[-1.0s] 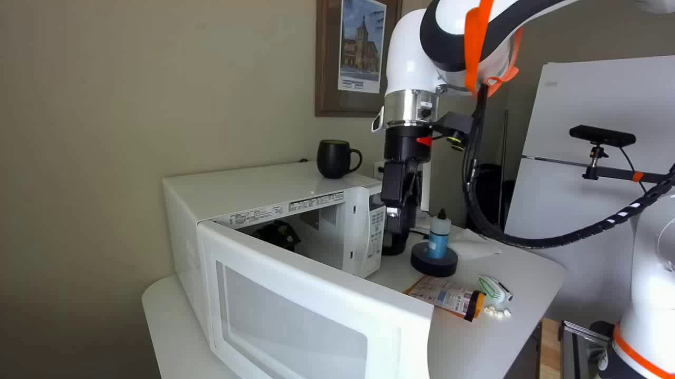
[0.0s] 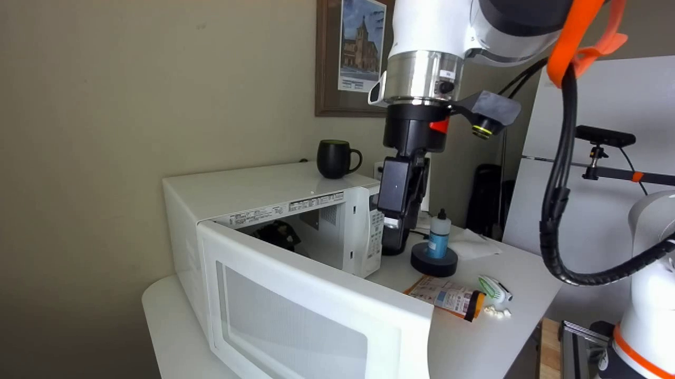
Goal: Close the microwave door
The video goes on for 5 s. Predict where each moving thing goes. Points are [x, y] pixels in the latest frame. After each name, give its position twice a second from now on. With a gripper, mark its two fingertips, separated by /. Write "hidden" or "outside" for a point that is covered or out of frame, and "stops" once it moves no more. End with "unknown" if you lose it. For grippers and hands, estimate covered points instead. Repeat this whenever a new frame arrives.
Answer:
white microwave door: [310, 325] [310, 325] [310, 325] [315, 317] [314, 291] [310, 283] [310, 284] [312, 287] [306, 281] [300, 274] [291, 270]
gripper: [406, 227]/[391, 245] [416, 244]/[389, 273] [416, 273]/[388, 310] [422, 253]/[399, 293] [434, 201]/[402, 222] [434, 210]/[396, 215] [411, 224]/[375, 222] [420, 235]/[383, 240] [407, 256]/[368, 261] [395, 231]/[360, 233] [394, 229]/[359, 231]

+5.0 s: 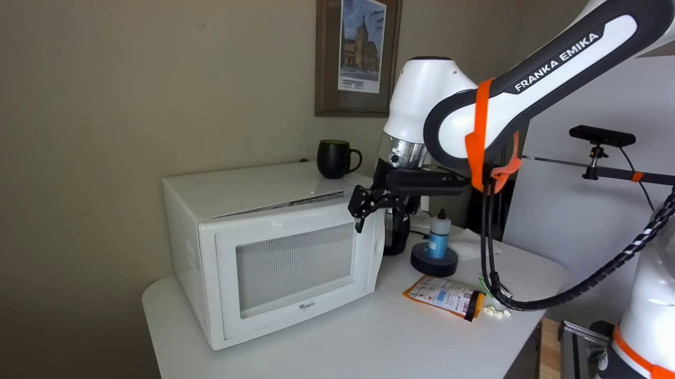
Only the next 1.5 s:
gripper: [394, 229]/[359, 231] [388, 214]/[359, 220] [373, 208]/[346, 215] [363, 213]/[339, 222]

